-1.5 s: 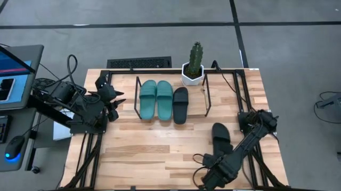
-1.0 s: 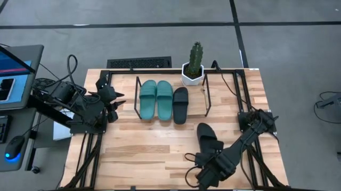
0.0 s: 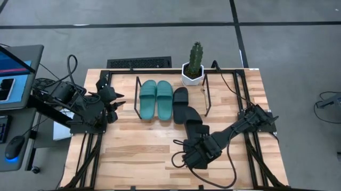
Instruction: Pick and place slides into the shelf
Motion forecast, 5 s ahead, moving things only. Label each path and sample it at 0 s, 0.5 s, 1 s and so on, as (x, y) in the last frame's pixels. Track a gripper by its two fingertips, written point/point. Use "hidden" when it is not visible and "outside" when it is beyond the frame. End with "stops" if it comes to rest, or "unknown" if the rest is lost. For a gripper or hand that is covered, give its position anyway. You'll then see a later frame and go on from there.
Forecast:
black slide sandal: (194, 127) (195, 116) (196, 106) (196, 99) (198, 100) (200, 103) (198, 103) (198, 104) (198, 106) stops
robot's right gripper: (197, 145)/(197, 145) (193, 132)/(193, 132) (198, 124)/(198, 124) (197, 117)/(197, 117) (201, 119)/(201, 119) (199, 121)/(199, 121) (198, 120)/(198, 120) (198, 118)/(198, 118) (199, 122)/(199, 122) (197, 121)/(197, 121) (197, 120)/(197, 120)

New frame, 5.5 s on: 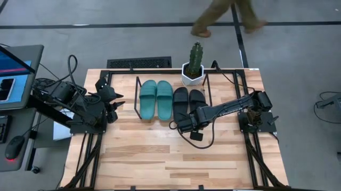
robot's left gripper: (124, 97)/(125, 102) (124, 97)/(125, 102) (124, 97)/(125, 102) (121, 93)/(123, 99) (107, 85)/(108, 91) (114, 102)/(113, 108) (116, 106)/(115, 110) (120, 108)/(118, 111) (126, 116)/(125, 119) (128, 121)/(127, 125) (128, 121)/(127, 125)
robot's right gripper: (197, 122)/(197, 121) (197, 123)/(197, 120) (197, 125)/(198, 119) (200, 122)/(201, 117) (210, 100)/(212, 96) (221, 105)/(221, 105) (224, 112)/(224, 112) (217, 120)/(217, 120) stops

